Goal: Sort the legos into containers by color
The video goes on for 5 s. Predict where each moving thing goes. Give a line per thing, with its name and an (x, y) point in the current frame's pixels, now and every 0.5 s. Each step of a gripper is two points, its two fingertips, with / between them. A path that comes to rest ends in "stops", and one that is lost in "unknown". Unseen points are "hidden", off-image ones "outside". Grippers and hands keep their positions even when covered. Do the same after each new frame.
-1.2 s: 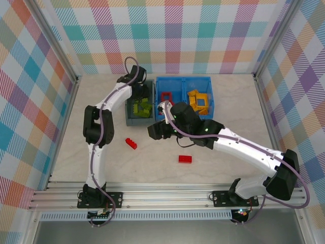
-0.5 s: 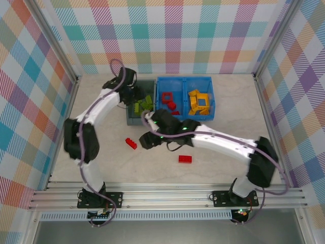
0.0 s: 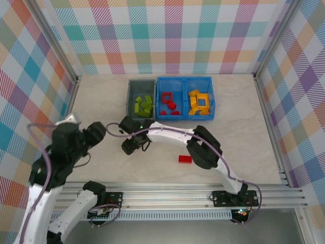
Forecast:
red stepped lego brick: hidden (133, 144) hidden hidden hidden (176, 99) (177, 99) (177, 99) (177, 99) hidden hidden
red rectangular lego brick: (185, 159) (185, 159) (185, 159) (185, 159) (185, 159) (185, 159) (185, 159) (185, 159) (183, 144) (177, 104) hidden
robot's left gripper: (94, 131)/(103, 125) (86, 152)/(94, 145) (112, 136)/(119, 131) (153, 123)/(161, 121) (156, 120)/(165, 118) (166, 133)/(176, 136) (179, 150)/(184, 161) (183, 155)/(186, 165) (182, 155)/(184, 160) (173, 110)/(178, 112) (175, 102)/(179, 103)
robot's right gripper: (128, 150)/(137, 142) (131, 144)/(134, 141) (149, 123)/(153, 121) (170, 102)/(174, 101) (170, 98)/(179, 96) (170, 85)/(182, 84) (204, 139)/(216, 137) (219, 161)/(231, 162) (219, 155)/(231, 155) (198, 119)/(212, 119) (189, 121)/(203, 121)

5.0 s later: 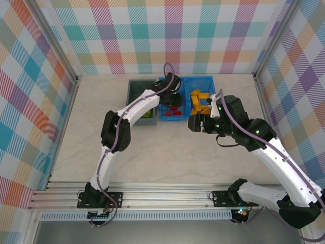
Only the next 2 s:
robot's left gripper: (174, 102)/(179, 103) (176, 106)/(183, 105) (162, 104)/(172, 101) (99, 127)/(119, 120) (92, 131)/(111, 127)
robot's right gripper: (189, 121)/(203, 121) (188, 122)/(201, 123) (192, 125)/(207, 125) (209, 123)/(230, 125) (214, 126)/(232, 126)

